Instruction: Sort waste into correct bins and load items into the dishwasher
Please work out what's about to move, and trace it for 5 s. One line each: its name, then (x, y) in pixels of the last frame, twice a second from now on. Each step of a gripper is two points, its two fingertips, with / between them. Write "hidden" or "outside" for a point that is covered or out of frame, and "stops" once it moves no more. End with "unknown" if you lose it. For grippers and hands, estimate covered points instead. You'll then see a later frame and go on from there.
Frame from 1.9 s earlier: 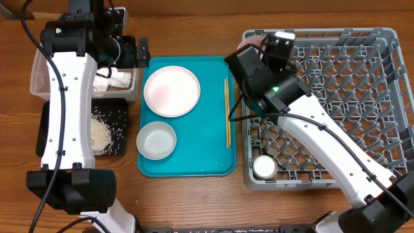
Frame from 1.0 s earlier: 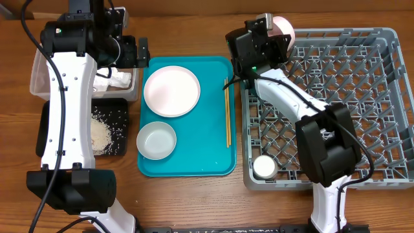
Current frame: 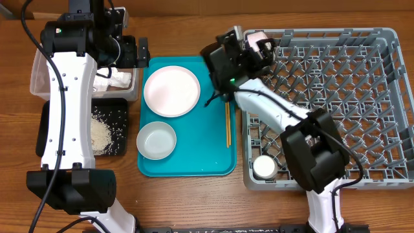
pale grey bowl: (157, 140) (157, 140) (157, 140) (177, 134) (210, 117) (243, 101) (269, 89) (265, 94) (263, 98) (263, 98) hidden
pink plate: (171, 91) (171, 91) (171, 91) (171, 91) (171, 91) (171, 91) (171, 91) (171, 91) (171, 91) (171, 91) (190, 76)
robot's right gripper: (249, 54)/(272, 42) (177, 97)/(207, 87) (172, 140)/(186, 136) (198, 135)/(198, 135) (291, 74)/(291, 74) (291, 79)/(291, 79) (272, 91)/(280, 87) (246, 96)/(268, 86) (195, 92)/(221, 88) (186, 89)/(206, 90) (190, 103)/(203, 104)

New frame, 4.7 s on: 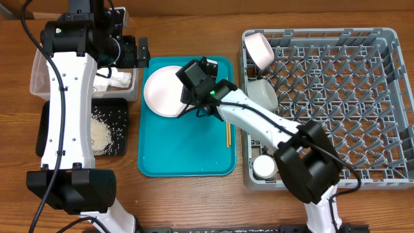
pink plate: (171, 91) (202, 65) (233, 39) (296, 26) (297, 48) (299, 69) stops
robot's right gripper: (188, 94)/(204, 95) (195, 106)/(197, 107) (216, 78)/(216, 78) (325, 35)/(326, 35) (337, 43)/(337, 43) (319, 56)/(322, 55) (281, 56)/(318, 50) (194, 73)/(225, 66) (192, 99)/(217, 94) (204, 107)/(226, 104) (209, 113)/(231, 112)

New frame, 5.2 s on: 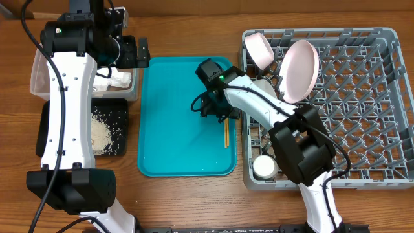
wooden chopstick: (227, 111) (217, 113) (206, 115) (209, 115) (212, 116) (224, 119) (250, 128) (276, 137) (282, 143) (278, 145) (278, 145)
wooden chopstick: (225, 113) (214, 113) (203, 113) (201, 113) (198, 113) stops
robot's right gripper: (207, 116)/(229, 115) (204, 123)/(211, 122) (207, 121)/(214, 120) (204, 120)/(215, 119) (210, 121)/(211, 121) (224, 108)/(225, 108) (283, 115)/(283, 115) (295, 139)/(295, 138) (288, 132)/(303, 131) (196, 95)/(211, 94) (194, 118)/(204, 118)

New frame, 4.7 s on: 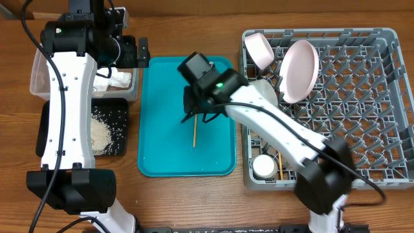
wooden chopstick: (197, 113) (197, 113) (199, 114) (205, 112) (223, 105) (269, 93) (290, 104) (296, 124) stops
robot's right gripper: (191, 107)/(205, 106) (194, 122)/(203, 122) (197, 123)/(202, 123) (203, 124)/(203, 124) (230, 111)/(230, 111) (274, 108)/(274, 108) (297, 121)/(297, 121) (287, 128)/(309, 130) (281, 111)/(320, 122) (284, 117)/(324, 124) (312, 121)/(347, 124)

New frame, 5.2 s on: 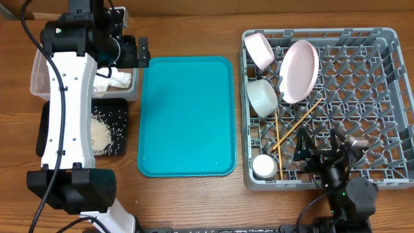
robot's left gripper: (115, 60)/(149, 57) (115, 60)/(149, 57) (115, 60)/(149, 57) (115, 60)/(149, 57) (129, 60)/(163, 60) (127, 36)/(163, 41) (114, 83)/(152, 92) (114, 124)/(152, 130) (118, 134)/(153, 140) stops

